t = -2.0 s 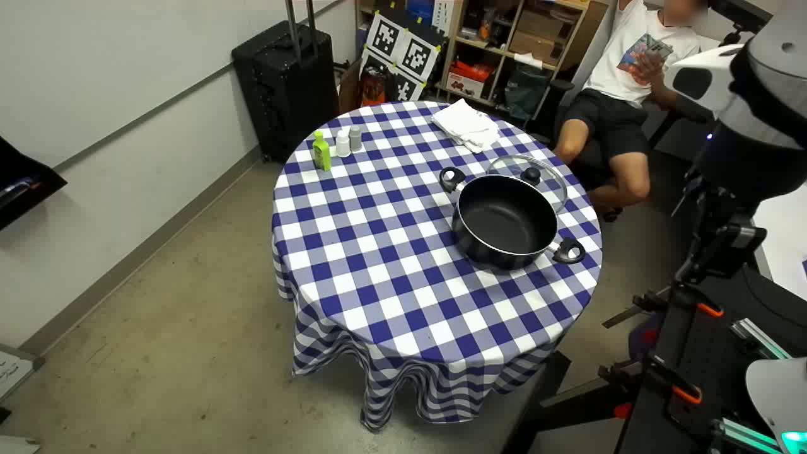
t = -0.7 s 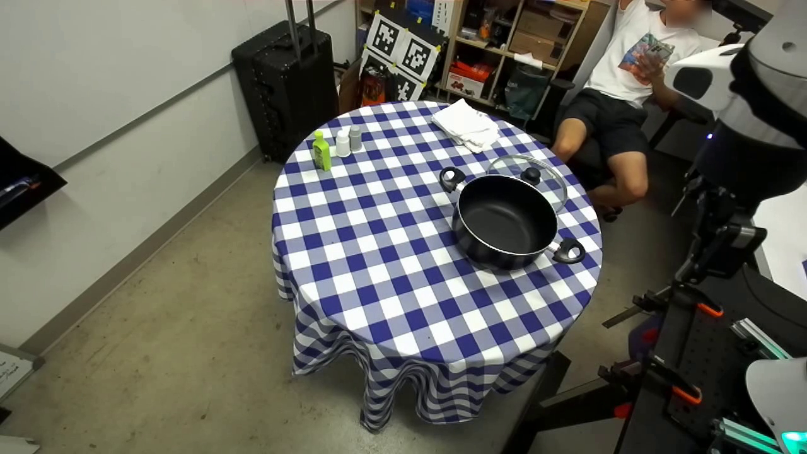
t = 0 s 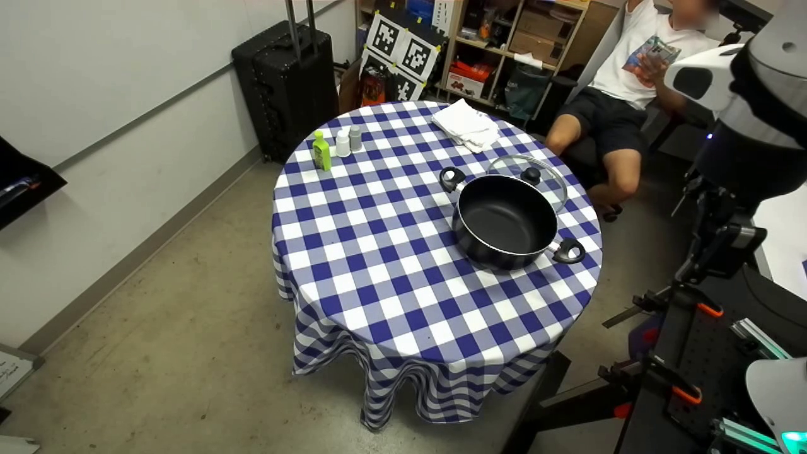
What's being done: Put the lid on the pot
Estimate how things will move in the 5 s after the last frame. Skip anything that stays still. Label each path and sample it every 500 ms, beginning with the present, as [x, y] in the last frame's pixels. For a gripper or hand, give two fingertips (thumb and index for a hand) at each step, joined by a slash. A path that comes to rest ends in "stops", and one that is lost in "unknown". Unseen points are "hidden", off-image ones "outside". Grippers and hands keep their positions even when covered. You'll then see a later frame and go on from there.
gripper: [679, 218]/[683, 274] [665, 212]/[668, 267] [633, 187]/[624, 229] [640, 137]/[617, 156] [650, 103]/[619, 108] [634, 99]/[600, 93] [608, 114]/[573, 106] [590, 127]/[556, 120] [575, 146]/[542, 139] [563, 160]/[532, 154] [558, 169]/[527, 163]

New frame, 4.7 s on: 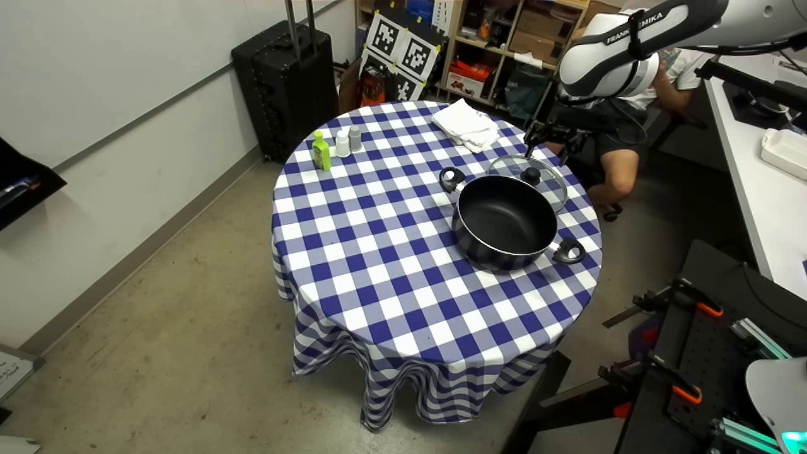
gripper: [559, 165]/[528, 160] [558, 170]/[528, 164] [554, 173]/[524, 169] [550, 177]/[520, 173] [540, 183]/[526, 181] [540, 183]/[524, 181] [550, 175]/[521, 171] [551, 173]/[522, 168] [550, 173]/[521, 169] [541, 179]/[525, 177] [538, 178]/[523, 176]

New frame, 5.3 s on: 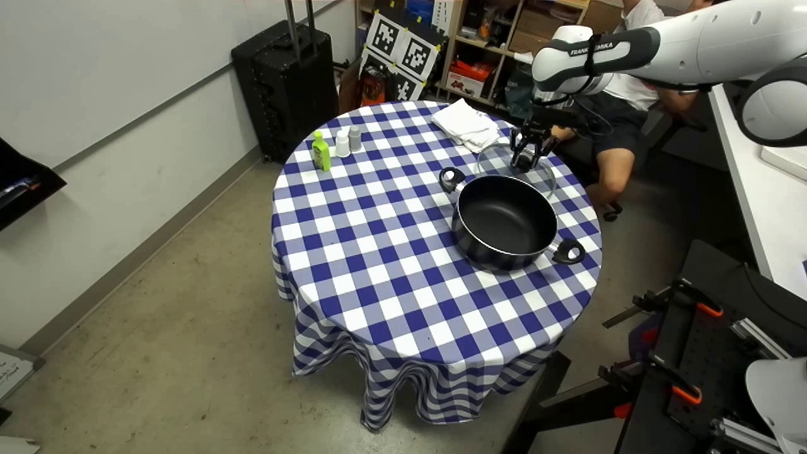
glass lid with black knob: [516, 173] [520, 151] [523, 143] [520, 153] [510, 185] [514, 205] [516, 206] [514, 207] [511, 209] stops
gripper: [531, 168]/[516, 165] [536, 148]/[520, 145] [544, 135]/[526, 132] [539, 141]/[519, 140] [525, 173]/[505, 174] [532, 194]/[512, 194] [536, 195]/[517, 195] [530, 192]/[511, 192] [526, 200]/[507, 200] [524, 204]/[506, 203] [525, 207]/[506, 207]

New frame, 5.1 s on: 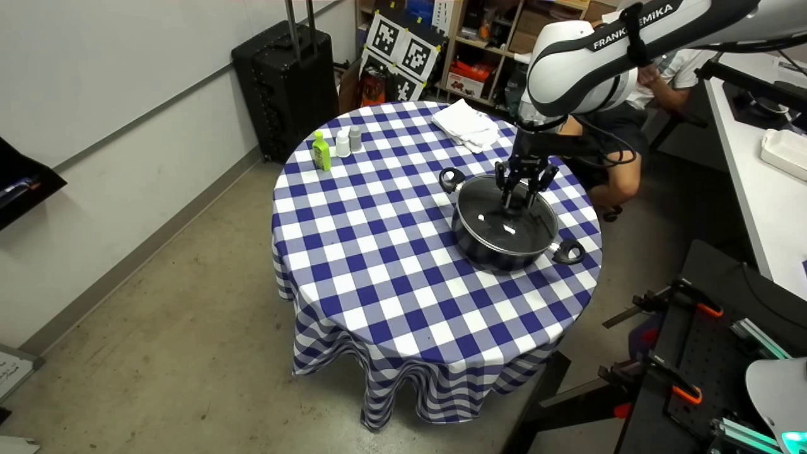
gripper: [525, 207]/[506, 207] [525, 207]/[507, 206] [530, 207]/[511, 206] [532, 206]/[513, 206] [532, 207]/[513, 207] [536, 204]/[501, 204] [531, 200]/[492, 197] [561, 192]/[519, 195] [610, 188]/[572, 206] [655, 197]/[620, 223] [667, 201]/[635, 229]

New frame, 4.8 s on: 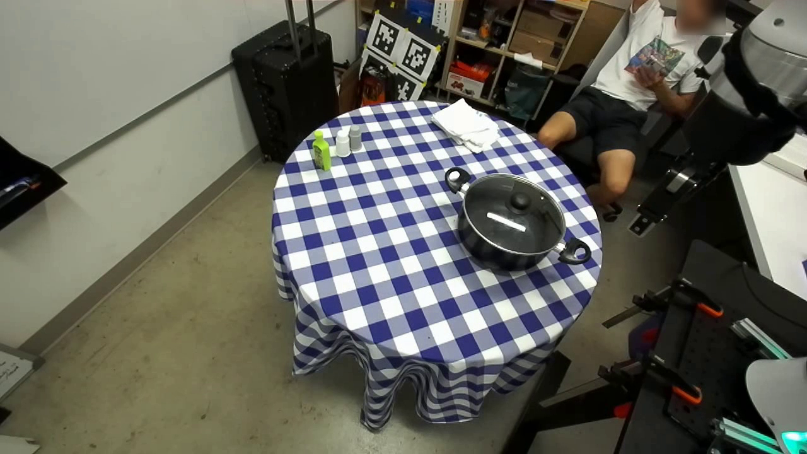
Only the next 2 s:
seated person's hand: [648, 67]/[632, 69] [648, 71]/[630, 70] [647, 79]/[629, 81] [651, 80]/[638, 85] [659, 73]/[652, 78]

